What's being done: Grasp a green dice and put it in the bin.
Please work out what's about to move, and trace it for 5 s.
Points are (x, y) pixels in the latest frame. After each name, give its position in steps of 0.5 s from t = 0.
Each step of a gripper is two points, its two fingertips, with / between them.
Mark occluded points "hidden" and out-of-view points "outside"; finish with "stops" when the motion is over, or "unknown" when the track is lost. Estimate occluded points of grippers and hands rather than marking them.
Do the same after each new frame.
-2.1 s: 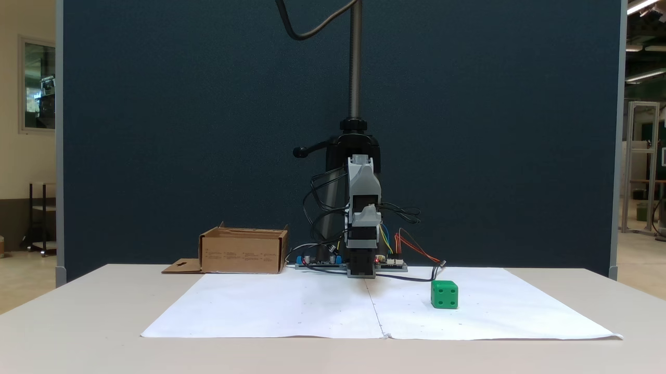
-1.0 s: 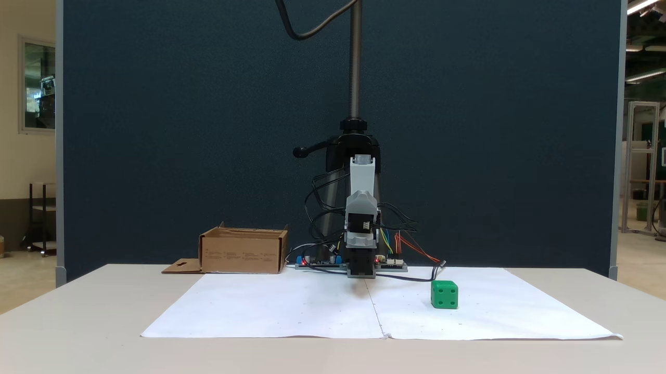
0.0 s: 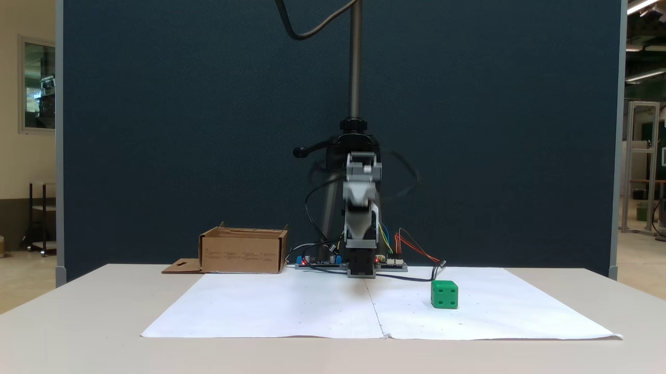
gripper: (362, 178)/(362, 210) (360, 168)/(366, 192) (393, 200)/(391, 211) (407, 208)/(406, 216) (420, 206)/(421, 217) (442, 197)/(440, 212) (455, 240)/(450, 246) (460, 247)/(459, 253) (464, 238)/(462, 246) (469, 239)/(466, 246) (473, 253)/(469, 258)

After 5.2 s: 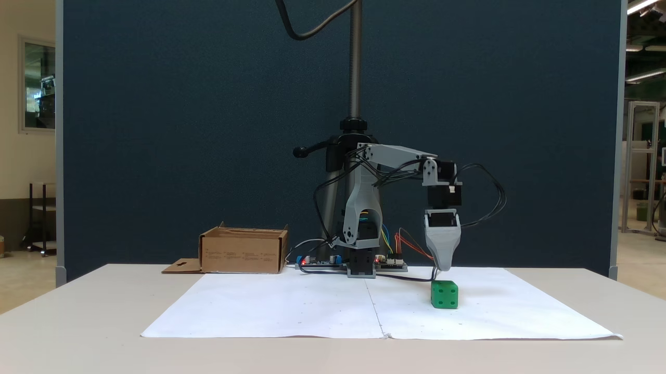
green dice: (444, 295) (444, 295) (444, 295) (444, 295) (444, 295) (444, 295) (444, 295) (444, 295) (444, 295) (444, 294) (437, 282)
gripper: (475, 263)/(470, 266) (476, 273)/(471, 274) (477, 286)/(473, 286) (474, 304)/(470, 301) (477, 308)/(473, 305) (477, 307)/(473, 305) (476, 308)/(472, 305) (475, 308)/(472, 305) (473, 308)/(470, 306) (471, 312)/(470, 310) (471, 297)/(468, 298)

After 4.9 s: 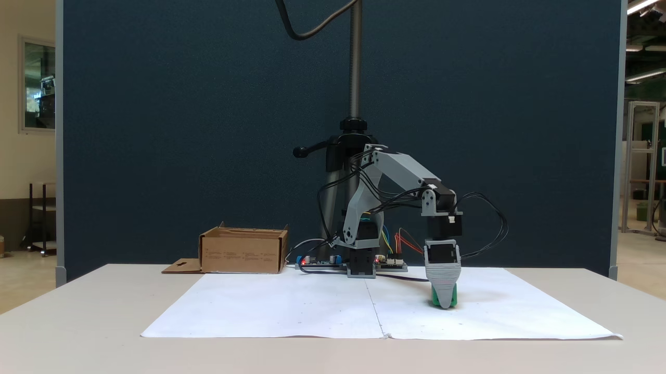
green dice: (444, 293) (387, 239) (313, 195) (268, 179) (240, 193) (241, 210) hidden hidden hidden hidden hidden
gripper: (472, 306)/(470, 306) (428, 239)/(427, 249) (294, 162)/(304, 174) (227, 166)/(240, 176) (211, 188)/(222, 196) (217, 208)/(227, 213) (205, 198)/(225, 210) (186, 124)/(203, 150) (282, 101)/(299, 138) (356, 171)/(360, 204) (369, 151)/(372, 187)

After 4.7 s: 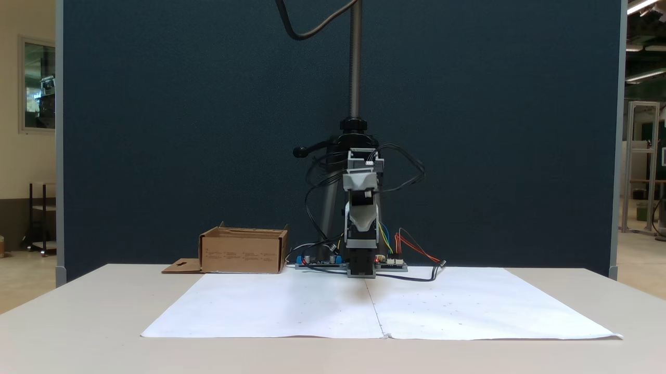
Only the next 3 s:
gripper: (362, 156)/(365, 192) (371, 156)/(374, 192) (369, 196)/(372, 230) (367, 166)/(371, 198) (365, 147)/(369, 173) stops

